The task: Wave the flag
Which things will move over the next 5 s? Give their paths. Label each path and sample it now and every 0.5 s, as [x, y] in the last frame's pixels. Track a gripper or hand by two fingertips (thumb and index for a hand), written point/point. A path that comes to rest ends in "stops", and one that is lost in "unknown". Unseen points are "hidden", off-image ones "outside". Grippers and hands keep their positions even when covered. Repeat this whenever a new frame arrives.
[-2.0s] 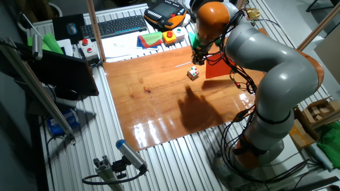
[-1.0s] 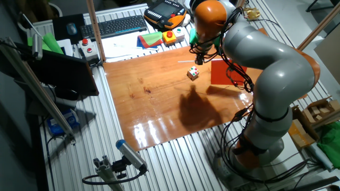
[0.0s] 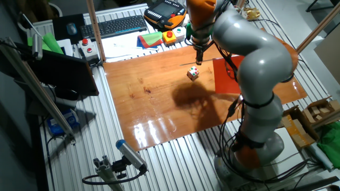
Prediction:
red flag with white stick: [227, 73] [225, 65] [222, 61] [218, 57] [215, 56] [212, 54] [209, 52] [205, 50] [200, 49] [196, 48] [192, 47]

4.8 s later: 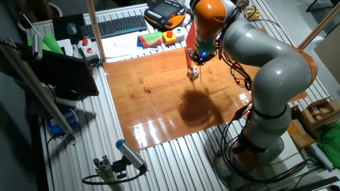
red flag with white stick: [193, 47] [190, 46] [192, 47] [199, 47] [206, 47] [211, 49] [214, 51] [217, 54] [219, 58] [222, 63] [224, 66]

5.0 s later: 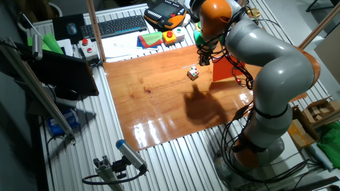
red flag with white stick: [224, 66] [225, 69] [222, 70] [218, 72] [215, 73] [214, 73] [213, 74] stops
gripper: [201, 63]/[201, 64] [200, 64]/[201, 65] [200, 65]/[200, 65] [198, 67]/[198, 68] [194, 70]/[194, 70] [191, 71]/[192, 71] [190, 72]/[191, 72] [189, 73]/[189, 73] [188, 74]/[188, 74] stops

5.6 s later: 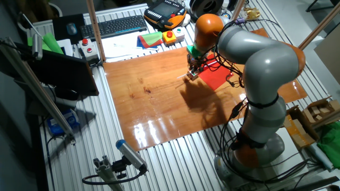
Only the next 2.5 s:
human hand: outside outside outside [126, 4]/[124, 8] [126, 10]/[126, 15] [130, 13]/[132, 19]
gripper: [190, 70]/[192, 72] [196, 67]/[196, 67] [199, 64]/[199, 64] [199, 64]/[199, 64] [202, 64]/[202, 64] [203, 64]/[203, 64]

